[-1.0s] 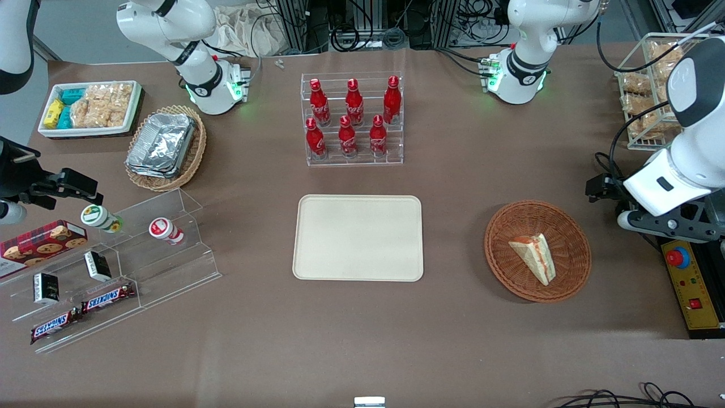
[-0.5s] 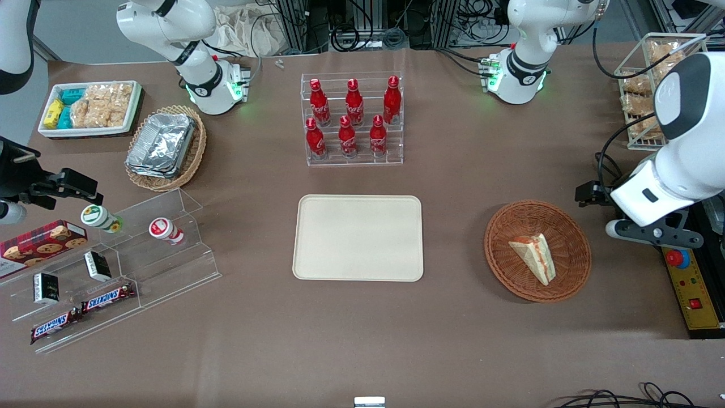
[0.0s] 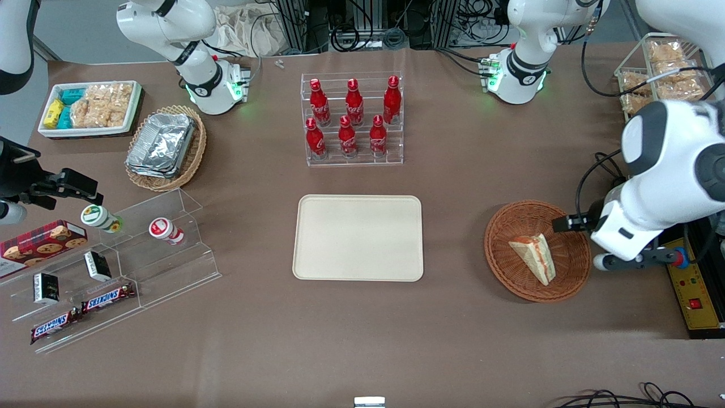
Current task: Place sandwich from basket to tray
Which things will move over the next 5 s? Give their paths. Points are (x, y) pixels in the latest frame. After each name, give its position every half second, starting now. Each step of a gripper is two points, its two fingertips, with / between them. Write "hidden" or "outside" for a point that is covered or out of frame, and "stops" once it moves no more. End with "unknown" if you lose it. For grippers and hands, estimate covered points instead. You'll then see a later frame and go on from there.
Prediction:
triangular sandwich: (535, 257) (535, 257) (535, 257) (535, 257) (534, 258) (532, 261) (548, 258) (523, 242) hidden hidden hidden
gripper: (559, 234)/(599, 229) (535, 249)/(568, 238) (526, 257)/(555, 243) (523, 258)/(552, 244) (519, 264)/(545, 249) (526, 262)/(534, 257) (547, 263)/(553, 259) (537, 241)/(543, 238) (437, 238)/(443, 237) (404, 241)/(409, 242) (398, 243)/(411, 244)

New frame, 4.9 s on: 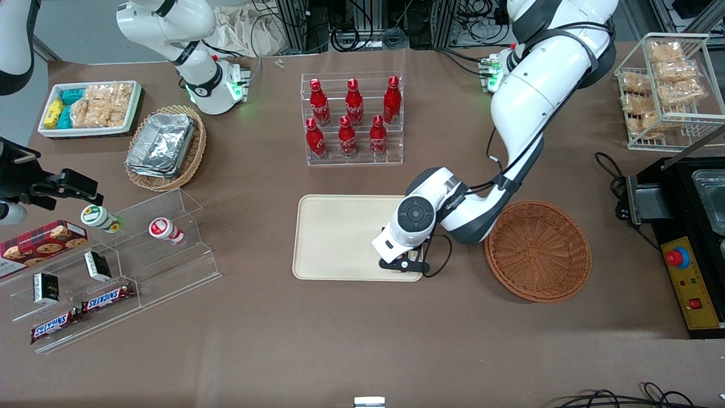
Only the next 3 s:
gripper: (401, 243)/(408, 244) (395, 246)/(423, 248) (437, 235)/(474, 233) (505, 223)/(547, 220) (541, 212)/(584, 211) (538, 213)/(581, 213) (554, 209)/(597, 211)

